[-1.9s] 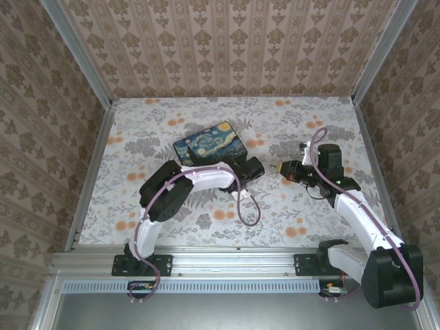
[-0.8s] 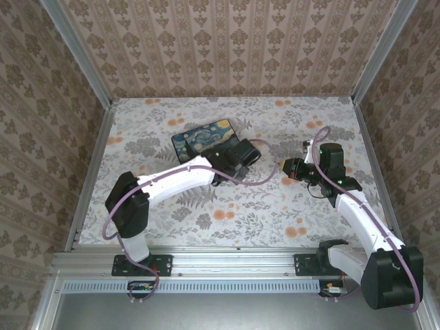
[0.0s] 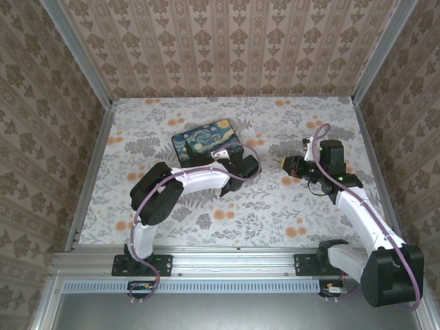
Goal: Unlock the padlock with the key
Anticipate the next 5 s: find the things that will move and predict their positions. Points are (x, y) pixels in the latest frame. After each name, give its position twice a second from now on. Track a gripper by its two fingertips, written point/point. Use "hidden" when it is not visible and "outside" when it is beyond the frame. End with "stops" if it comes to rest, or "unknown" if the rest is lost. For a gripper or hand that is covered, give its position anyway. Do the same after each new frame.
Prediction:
black box with Starry Night lid: (208, 144) (208, 144) (208, 144) (214, 149) (220, 155) (222, 167) (221, 172) (222, 173) (225, 175) (227, 177) (231, 177)
robot's left gripper: (214, 175)/(226, 171) (212, 174)/(222, 170) (213, 174)/(219, 172) (214, 174)/(220, 173) (216, 175)/(221, 175) (223, 168)/(226, 168) (198, 193)/(214, 197) (203, 196)/(216, 200) (210, 195)/(216, 197) (208, 190)/(214, 192) (212, 186)/(218, 188)

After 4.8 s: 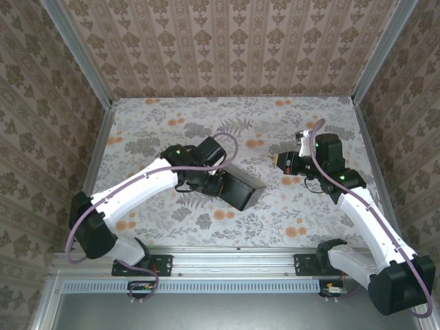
black box with Starry Night lid: (228, 179) (236, 174) (242, 171) (242, 171) (242, 171) (242, 171) (241, 169) (239, 174) stops
small silver key on ring: (272, 158) (275, 159) (273, 164) (250, 183) (228, 201) (234, 186) (253, 168) (256, 166) (265, 162) (265, 166) (267, 170)
robot's left gripper: (210, 188)/(216, 190) (219, 178)/(226, 181) (233, 155)/(245, 159) (221, 121)/(233, 125) (232, 119)/(242, 123) (230, 132)/(237, 134) (218, 148)/(223, 150) (208, 163)/(214, 164) (230, 150)/(233, 169) (245, 151)/(239, 170) (249, 158)/(242, 173)
robot's right gripper: (275, 158)/(275, 158) (277, 157)/(277, 157) (281, 162)/(281, 162) (278, 178)/(278, 178) (233, 200)/(233, 200) (238, 186)/(238, 186) (258, 169)/(258, 169) (261, 165)/(261, 165) (270, 161)/(270, 161) (270, 165)/(270, 165) (271, 170)/(271, 170)

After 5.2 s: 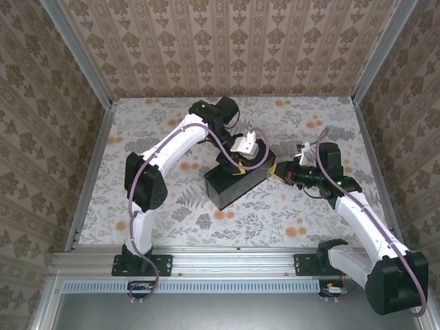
small dark padlock: (242, 164) (245, 165) (249, 166) (249, 166) (250, 165) (252, 165) (254, 164) (252, 165) stops
robot's left gripper: (250, 161)/(244, 173) (253, 162)/(249, 172) (258, 162)/(253, 175) (258, 160)/(254, 175) (259, 157)/(255, 173) (260, 161)/(256, 175) (260, 164)/(257, 174) (258, 162)/(254, 174) (254, 163)/(252, 169) stops

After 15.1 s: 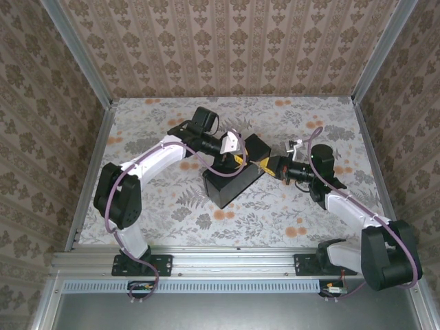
small silver key on ring: (256, 164) (255, 164) (255, 164) (254, 162) (253, 162) (252, 161) (249, 159) (249, 160) (247, 160) (245, 160) (246, 164)
robot's right gripper: (261, 163)/(261, 163) (262, 161)/(262, 161) (259, 163)/(259, 163) (258, 162)/(258, 162) (257, 161)/(257, 161) (255, 161)/(255, 161) (252, 160)/(252, 160) (252, 160)/(252, 160) (249, 158)/(249, 158) (246, 156)/(247, 159) (258, 157)/(262, 155)

